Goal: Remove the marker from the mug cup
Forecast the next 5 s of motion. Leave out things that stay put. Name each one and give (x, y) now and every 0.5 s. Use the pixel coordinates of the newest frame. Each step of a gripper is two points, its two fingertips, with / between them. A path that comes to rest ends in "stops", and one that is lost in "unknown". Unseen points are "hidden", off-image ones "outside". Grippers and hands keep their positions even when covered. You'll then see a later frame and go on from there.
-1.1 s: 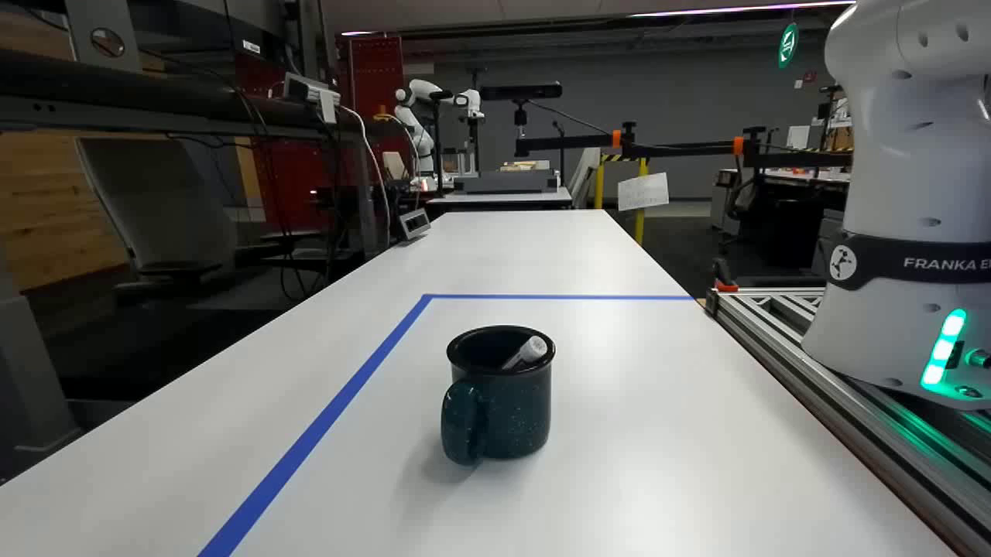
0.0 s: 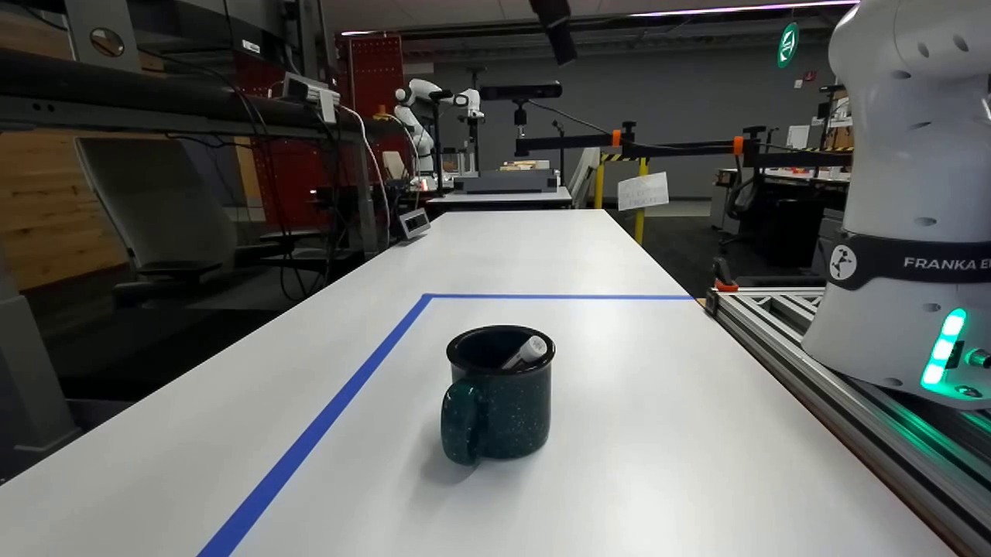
gripper: (567, 67)/(559, 31) (532, 148)/(505, 124) (511, 195)/(474, 186) (515, 203)/(477, 199) (523, 238)/(486, 244) (522, 286)/(502, 295) (516, 319)/(496, 330) (515, 341)/(499, 350) (515, 340)/(499, 350) (524, 351)/(508, 361) (529, 357)/(519, 364)

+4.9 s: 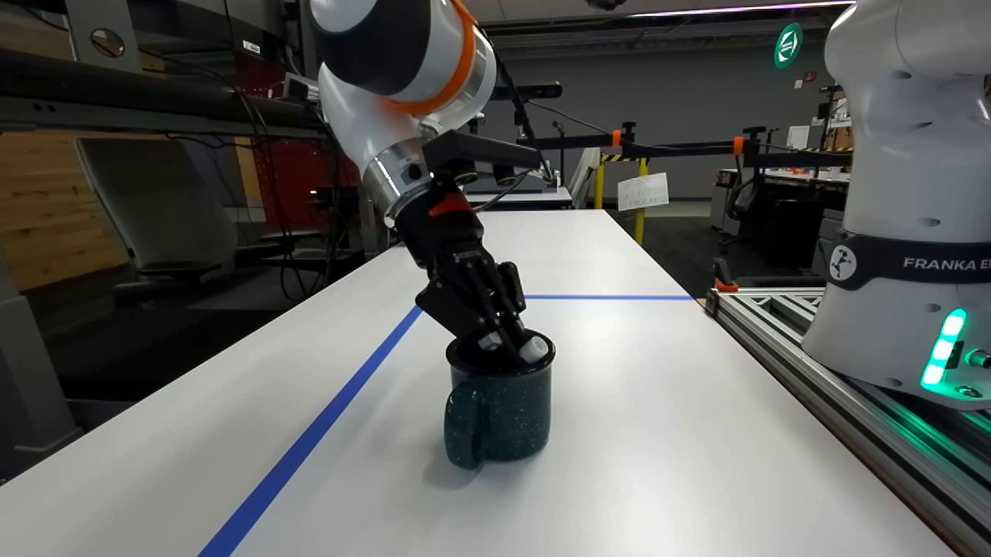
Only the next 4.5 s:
white marker with orange cap: (506, 379) (519, 314) (534, 277) (560, 297) (546, 326) (528, 355) (521, 368) (527, 366) (533, 363) (539, 359)
gripper: (528, 360)/(518, 367) (545, 296)/(538, 300) (557, 266)/(549, 269) (579, 292)/(571, 298) (558, 335)/(549, 340) (552, 365)/(539, 373) (579, 329)/(556, 355) (564, 246)/(551, 278) (525, 223)/(509, 251) (527, 226)/(509, 249)

